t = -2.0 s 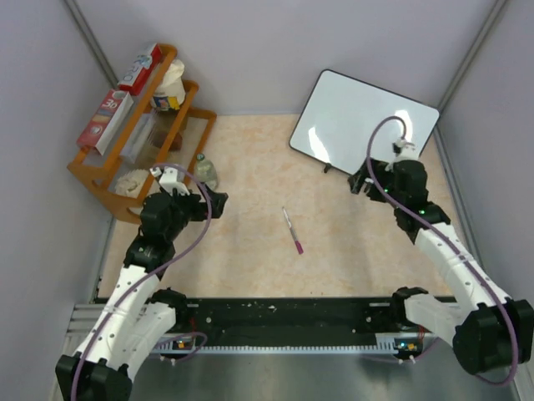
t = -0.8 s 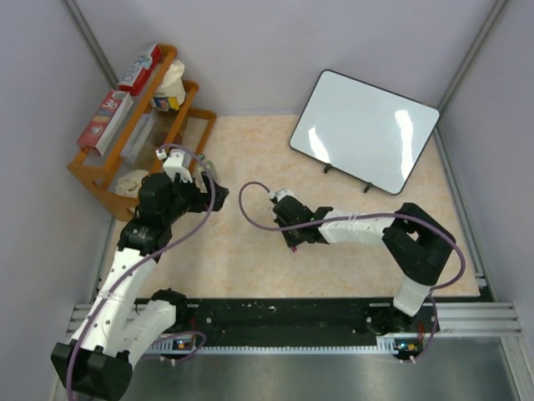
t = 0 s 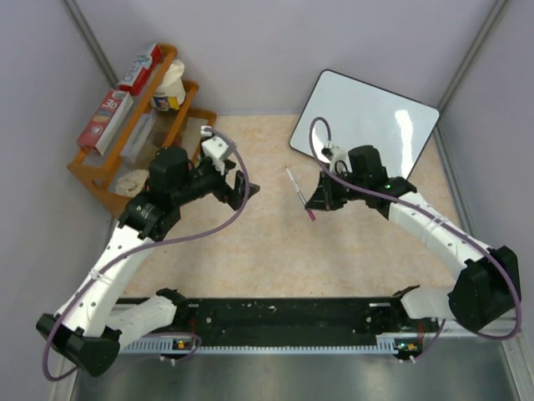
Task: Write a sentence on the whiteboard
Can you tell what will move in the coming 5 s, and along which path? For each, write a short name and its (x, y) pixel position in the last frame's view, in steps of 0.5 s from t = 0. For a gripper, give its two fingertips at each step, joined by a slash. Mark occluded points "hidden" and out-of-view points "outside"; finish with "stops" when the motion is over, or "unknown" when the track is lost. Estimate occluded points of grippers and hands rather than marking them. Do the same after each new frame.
white marker with magenta cap: (300, 194) (305, 210) (305, 211) (303, 214) (302, 213) (300, 211) (301, 209) (310, 206) (310, 203) (310, 200) (309, 199)
robot's left gripper: (236, 164)/(258, 186) (292, 186)/(294, 220) (309, 202)/(306, 217) (305, 215)/(305, 215) (307, 216)/(307, 216) (300, 225)/(300, 225) (304, 209)/(304, 209) (311, 206)/(311, 206) (307, 200)/(308, 208) (300, 210)/(302, 222) (300, 217)/(300, 217)
robot's right gripper: (307, 206)/(307, 206) (312, 220)/(312, 220) (311, 223)/(312, 223) (312, 221)/(312, 221) (307, 219)/(316, 221) (322, 199)/(340, 195) (321, 204)/(331, 190) (304, 200)/(307, 192) (308, 191)/(308, 190) (310, 186)/(310, 186) (306, 197)/(318, 187)

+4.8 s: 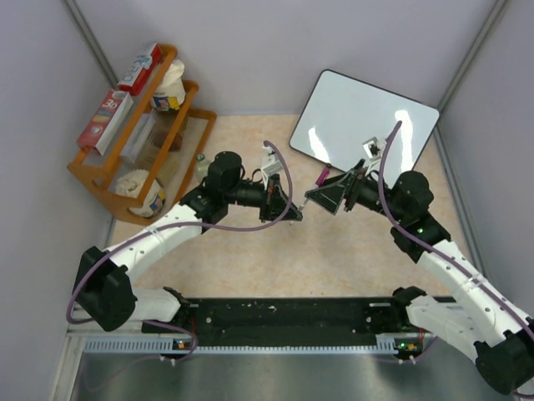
white marker with magenta cap: (310, 196) (307, 203) (306, 206) stops
robot's left gripper: (302, 216)/(302, 216) (296, 223)/(296, 223) (294, 226)/(294, 226) (294, 227)/(294, 227) (295, 228)/(295, 228) (294, 228)/(294, 228) (295, 228)/(295, 228) (294, 229)/(294, 229) (295, 229)/(295, 229) (294, 232)/(294, 232) (282, 206)/(290, 224)
robot's right gripper: (306, 192)/(317, 183) (307, 211)/(312, 195) (304, 214)/(304, 205) (300, 212)/(300, 207) (298, 213)/(298, 208) (298, 211)/(298, 210) (297, 212)/(297, 210) stops

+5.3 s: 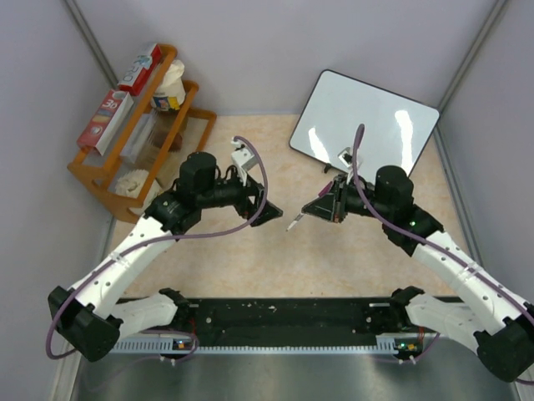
white marker with magenta cap: (310, 206) (340, 195) (372, 192) (377, 196) (376, 197) (376, 198) (376, 198) (376, 199) (376, 200) (376, 202) (375, 205)
black-framed whiteboard: (365, 131) (365, 131) (365, 131) (365, 131) (365, 131) (365, 131) (365, 131) (360, 135) (352, 141) (341, 158) (329, 176)
robot's left gripper: (266, 191)/(282, 211) (260, 187)/(281, 199) (279, 193)/(300, 196) (307, 174)/(330, 179) (309, 176)/(329, 182) (318, 173)/(334, 178) (324, 173)/(331, 174) (326, 174)/(326, 174) (317, 187)/(317, 187) (306, 208)/(307, 208) (302, 231)/(302, 231)
robot's right gripper: (303, 208)/(304, 207) (340, 187)/(341, 187) (368, 190)/(370, 191) (373, 195)/(375, 195) (372, 196)/(374, 196) (372, 196)/(374, 197) (371, 197)/(373, 197) (372, 197)/(374, 198) (372, 198)/(374, 198) (372, 199)/(374, 199) (370, 202)/(372, 202)

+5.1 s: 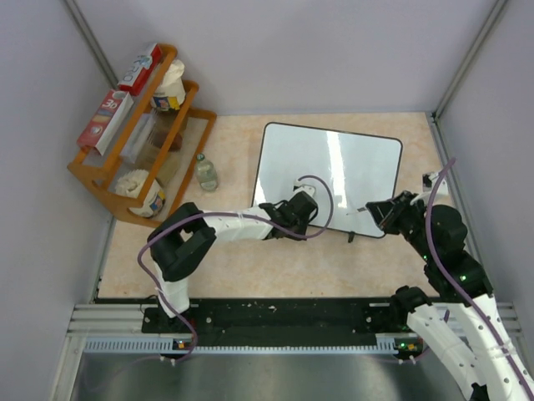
black-framed whiteboard: (327, 180) (326, 184) (324, 188) (324, 189) (324, 189) (324, 189) (325, 188) (325, 188) (331, 187) (337, 186) (340, 186)
robot's left gripper: (301, 233)/(301, 234) (301, 242)/(304, 243) (303, 247)/(312, 251) (291, 233)/(311, 242) (258, 207)/(277, 208) (249, 202)/(261, 198) (248, 194)/(260, 191) (259, 191)/(264, 190) (269, 189)/(269, 189) (277, 191)/(277, 191) (278, 190)/(278, 190)
robot's right gripper: (370, 203)/(371, 203) (369, 203)/(371, 204) (368, 207)/(370, 207) (368, 206)/(370, 207) (362, 203)/(363, 203) stops

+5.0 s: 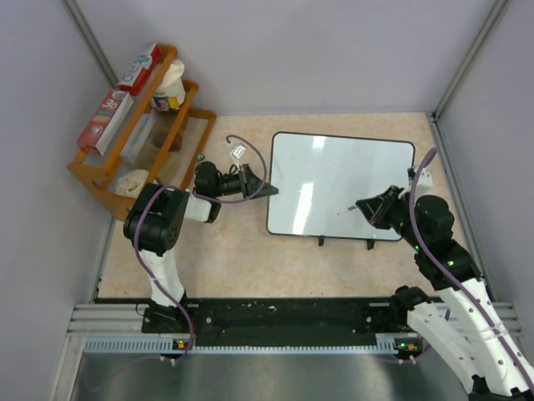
white marker with magenta cap: (365, 202) (365, 203) (364, 204) (363, 204) (363, 204) (360, 203) (357, 202) (351, 189) (356, 191) (362, 196) (359, 197)
black-framed whiteboard: (340, 186) (348, 190) (356, 195) (353, 196) stops
robot's left gripper: (278, 189)/(278, 189) (290, 193)/(290, 193) (292, 203)/(292, 203) (290, 209)/(290, 209) (287, 211)/(291, 215) (267, 199)/(277, 206) (235, 198)/(257, 203) (234, 205)/(257, 209) (228, 202)/(251, 207) (231, 214)/(252, 219) (239, 213)/(259, 219)
robot's right gripper: (359, 201)/(361, 201) (358, 202)/(360, 202) (358, 202)/(359, 202) (357, 202)/(358, 202) (357, 202)/(359, 202) (357, 202)/(359, 202) (355, 201)/(356, 201) (346, 188)/(347, 188) (350, 191)/(351, 191) (355, 193)/(357, 193) (351, 198)/(353, 197)

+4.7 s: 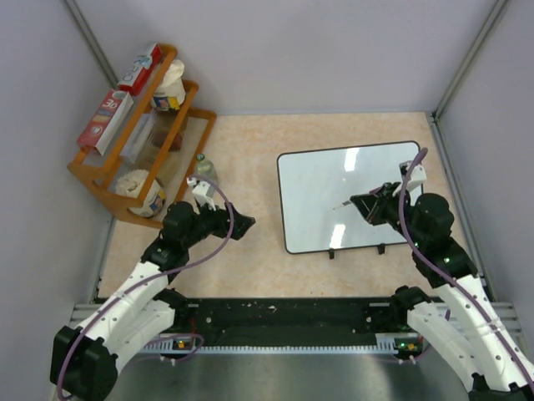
white marker with magenta cap: (360, 198) (358, 197) (355, 196) (354, 195) (353, 194) (351, 188) (347, 177) (343, 167) (337, 162) (332, 160) (333, 160)
robot's left gripper: (233, 213)/(254, 219) (250, 207)/(267, 215) (282, 183)/(292, 189) (292, 192)/(293, 193) (293, 195)/(293, 195) (292, 196)/(292, 196) (297, 199)/(297, 200) stops
robot's right gripper: (353, 196)/(355, 196) (349, 197)/(351, 197) (347, 194)/(349, 194) (346, 194)/(348, 194) (346, 192)/(347, 191) (344, 188)/(346, 188) (339, 176)/(340, 175) (335, 166)/(337, 165) (329, 161)/(331, 161) (324, 158)/(326, 158) (327, 157)/(329, 157)

